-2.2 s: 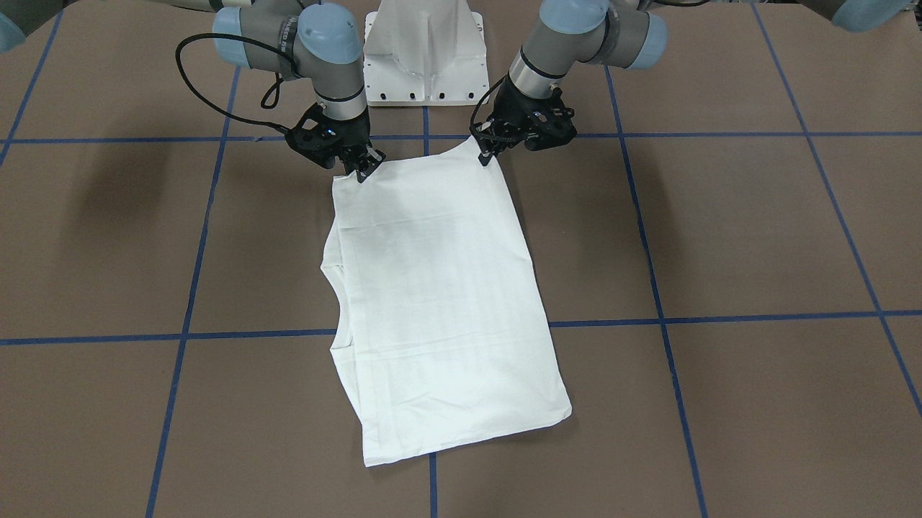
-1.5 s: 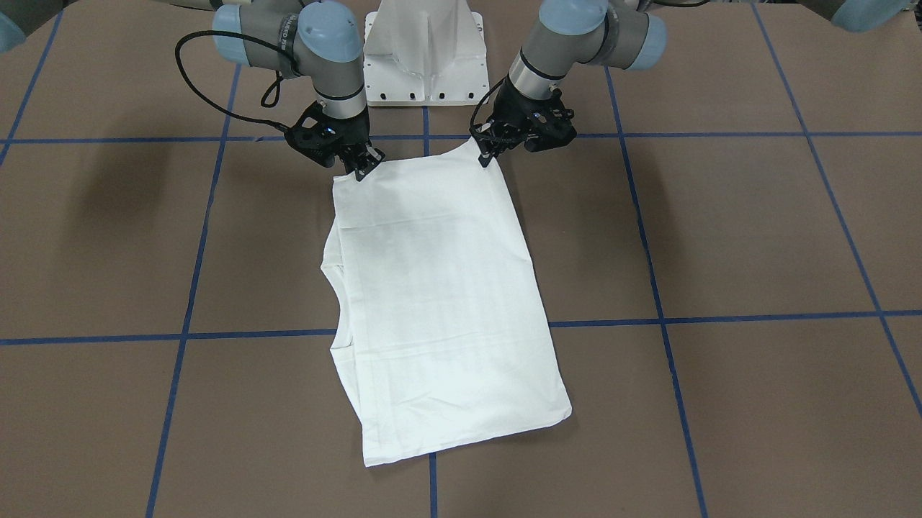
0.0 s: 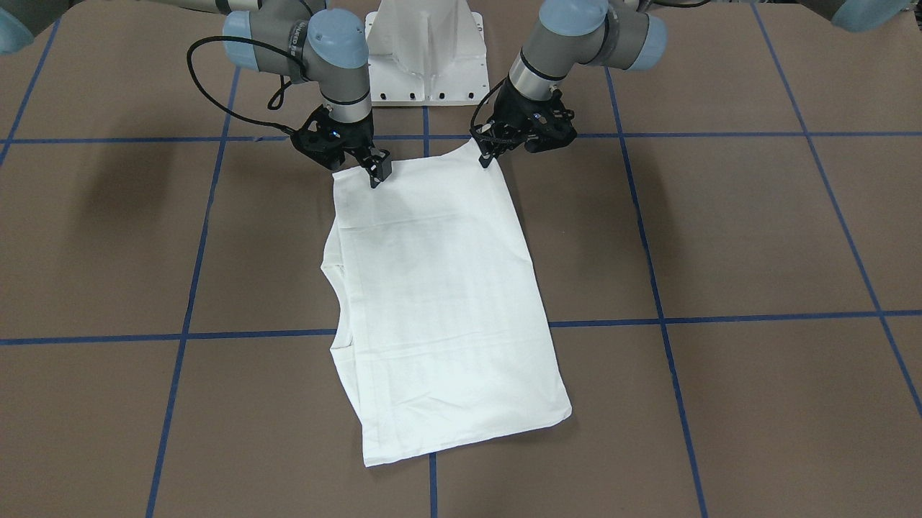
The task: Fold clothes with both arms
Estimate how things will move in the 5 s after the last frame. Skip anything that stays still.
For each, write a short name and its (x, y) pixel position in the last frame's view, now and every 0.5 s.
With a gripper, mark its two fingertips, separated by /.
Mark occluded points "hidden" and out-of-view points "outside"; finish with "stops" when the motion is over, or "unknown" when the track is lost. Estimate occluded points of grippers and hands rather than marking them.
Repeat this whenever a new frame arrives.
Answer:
white T-shirt: (441, 308) (441, 308) (440, 307) (439, 306) (437, 304) (432, 299) (427, 289) (422, 278) (419, 259) (415, 241) (412, 224)
robot's left gripper: (486, 165)/(483, 166) (486, 166)/(484, 166) (487, 166)/(484, 167) (487, 167)/(484, 167) (487, 167)/(484, 167) (486, 167)/(484, 167) (483, 164)/(481, 164) (478, 148)/(475, 148) (472, 100)/(469, 100) (474, 91)/(472, 91) (479, 122)/(476, 122)
robot's right gripper: (375, 186)/(343, 167) (376, 187)/(346, 168) (375, 187)/(347, 169) (376, 185)/(352, 170) (372, 182)/(359, 174) (367, 178)/(364, 176) (365, 170)/(363, 169) (359, 144)/(356, 143) (361, 88)/(358, 87) (358, 95)/(355, 94) (346, 134)/(343, 132)

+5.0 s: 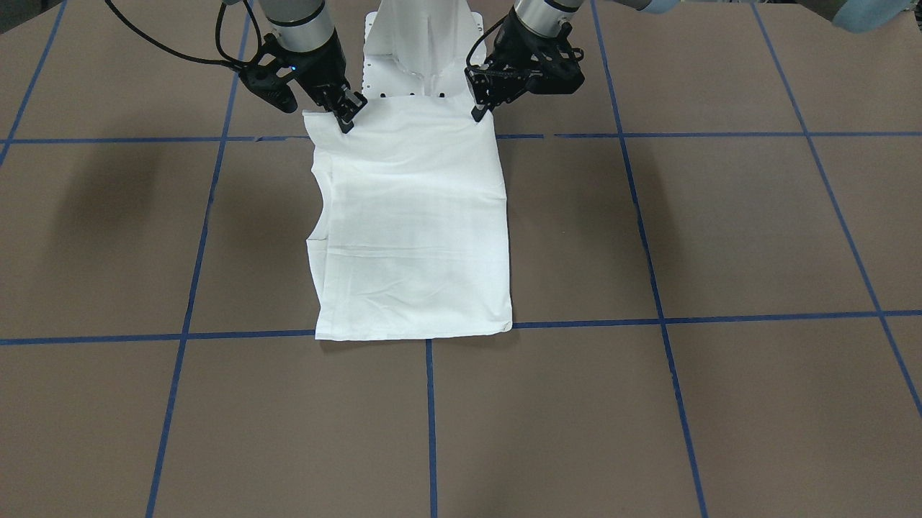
white T-shirt: (412, 223) (412, 244) (412, 263) (414, 275) (417, 280) stops
robot's left gripper: (479, 120)/(476, 120) (476, 157)/(474, 158) (484, 207)/(481, 207) (497, 252)/(494, 253) (501, 269)/(499, 270) (498, 268)/(495, 269) (547, 282)/(517, 297) (596, 290)/(558, 306) (732, 303)/(686, 310) (909, 294)/(849, 290) outside
robot's right gripper: (347, 132)/(344, 131) (340, 184)/(337, 182) (351, 241)/(348, 239) (353, 256)/(351, 254) (358, 260)/(355, 258) (368, 262)/(359, 256) (366, 277)/(328, 248) (340, 288)/(293, 264) (152, 333)/(86, 326) outside outside

